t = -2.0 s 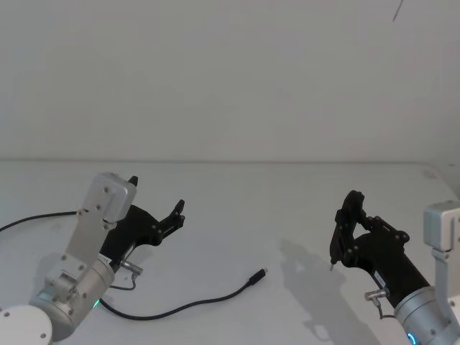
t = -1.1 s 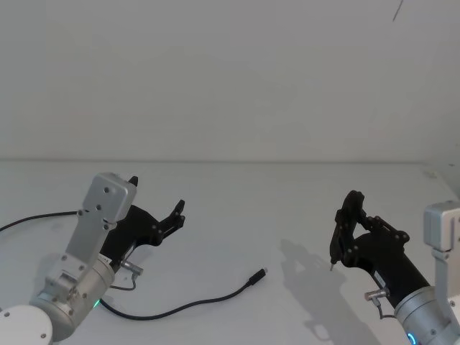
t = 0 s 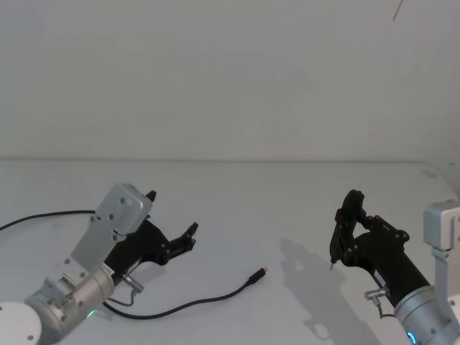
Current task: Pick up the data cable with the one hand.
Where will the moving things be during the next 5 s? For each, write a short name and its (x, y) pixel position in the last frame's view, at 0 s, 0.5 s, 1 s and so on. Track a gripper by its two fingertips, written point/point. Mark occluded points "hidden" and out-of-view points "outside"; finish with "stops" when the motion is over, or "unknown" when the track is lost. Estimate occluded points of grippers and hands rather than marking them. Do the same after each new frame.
black data cable: (129, 266) (129, 266) (129, 266) (129, 266) (129, 266) (129, 266) (129, 265) (128, 264) (125, 261) (128, 259) (137, 251)
black voltage tester pen: (344, 226) (344, 226) (344, 226) (344, 226) (344, 226) (344, 226) (344, 226) (344, 226) (345, 226) (347, 220) (352, 202)
robot's left gripper: (158, 194)/(198, 227) (174, 229)/(203, 271) (186, 264)/(206, 310) (193, 268)/(212, 311) (191, 270)/(209, 310) (187, 274)/(205, 312) (189, 278)/(205, 309) (193, 286)/(201, 300) (194, 291)/(195, 294) (199, 286)/(200, 288) (217, 269)/(218, 272)
robot's right gripper: (341, 210)/(355, 206) (341, 210)/(355, 206) (341, 210)/(355, 206) (341, 210)/(355, 206) (341, 210)/(355, 206) (341, 210)/(355, 206) (341, 210)/(355, 206) (341, 210)/(355, 206) (341, 210)/(355, 206) (345, 206)/(359, 203) (353, 185)/(366, 183)

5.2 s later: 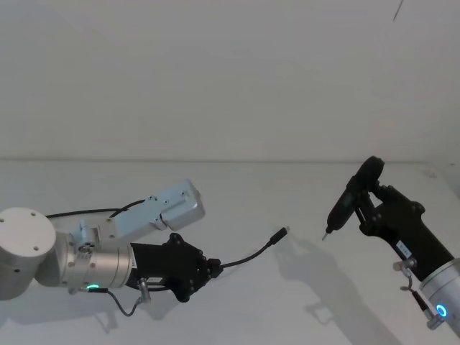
black voltage tester pen: (354, 194) (354, 176) (346, 167) (339, 165) (336, 164) (334, 166) (332, 169) stops
robot's left gripper: (222, 264)/(224, 268) (228, 260)/(229, 264) stops
robot's right gripper: (355, 175)/(367, 172) (358, 156)/(369, 153) (347, 151)/(358, 148) (339, 149)/(350, 146) (337, 149)/(347, 146) (334, 150)/(345, 147) stops

